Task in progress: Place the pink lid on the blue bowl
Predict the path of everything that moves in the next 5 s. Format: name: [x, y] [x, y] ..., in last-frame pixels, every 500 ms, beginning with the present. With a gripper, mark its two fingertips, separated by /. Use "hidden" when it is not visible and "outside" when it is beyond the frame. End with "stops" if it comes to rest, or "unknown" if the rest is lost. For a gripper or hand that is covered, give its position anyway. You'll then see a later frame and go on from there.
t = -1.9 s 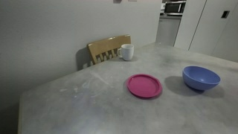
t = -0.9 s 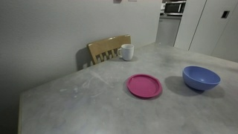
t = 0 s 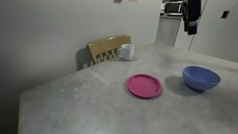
gripper: [187, 31]/[192, 34] [177, 39]/[178, 43] [161, 45]/[151, 46] [144, 66]/[128, 69] [145, 82]/[126, 86] [139, 82]/[123, 86] [146, 80]/[131, 87] [143, 78]/[129, 86] [141, 81]/[127, 89] [136, 83]/[127, 89] [132, 86]/[130, 87]

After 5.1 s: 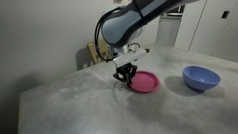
pink lid: [143, 82] [153, 78] [164, 75] [174, 72] [183, 74] [187, 77] [186, 74] [191, 71] [197, 67] [204, 68] [212, 71]
blue bowl: [201, 78] [201, 78] [201, 78] [201, 78] [201, 78] [201, 78] [204, 77] [205, 77] stops
gripper: [131, 85]/[129, 86] [132, 85]/[131, 86] [144, 80]/[143, 82] [154, 74]/[152, 76] [162, 77]/[160, 79] [165, 79]/[163, 81] [167, 75]/[165, 77] [175, 65]/[173, 66] [181, 62]/[179, 64] [187, 68]/[185, 69] [195, 72]/[193, 73]

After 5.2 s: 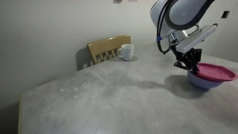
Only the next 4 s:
gripper: [197, 72]/[195, 73] [195, 70]/[193, 71] [190, 70]/[189, 71] [193, 70]/[191, 72] [194, 72]/[192, 73] [195, 73]/[192, 75] [198, 69]/[187, 77] [203, 59]/[186, 70] [207, 45]/[188, 57]

